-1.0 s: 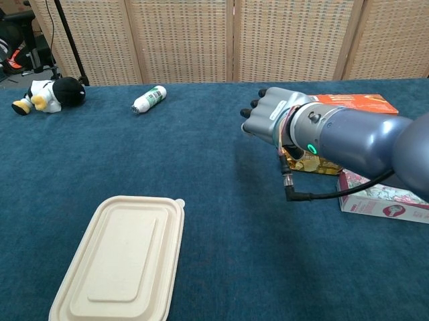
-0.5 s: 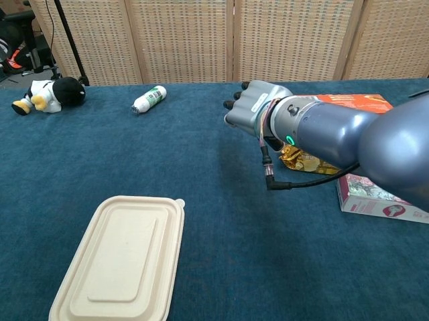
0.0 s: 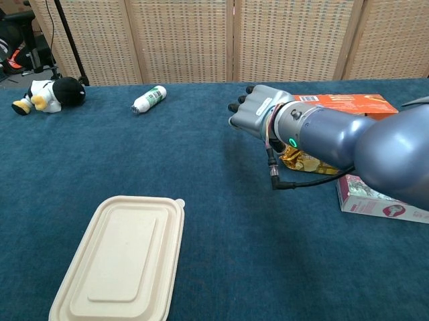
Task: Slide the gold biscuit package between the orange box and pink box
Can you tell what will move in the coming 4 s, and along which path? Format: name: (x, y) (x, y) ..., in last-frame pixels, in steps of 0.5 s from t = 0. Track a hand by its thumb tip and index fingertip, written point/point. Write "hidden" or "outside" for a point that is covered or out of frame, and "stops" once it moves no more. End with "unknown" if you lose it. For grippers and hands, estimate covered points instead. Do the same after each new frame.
gold biscuit package: (337, 156) (337, 156) (344, 157) (358, 159) stops
five-fingered robot hand: (282, 152)/(235, 129) (290, 146)/(247, 125) (308, 148)/(266, 127) (318, 147)/(277, 126) (300, 132)/(259, 108) (299, 115)/(255, 83) (368, 134)/(324, 88) (428, 150)/(385, 98) outside

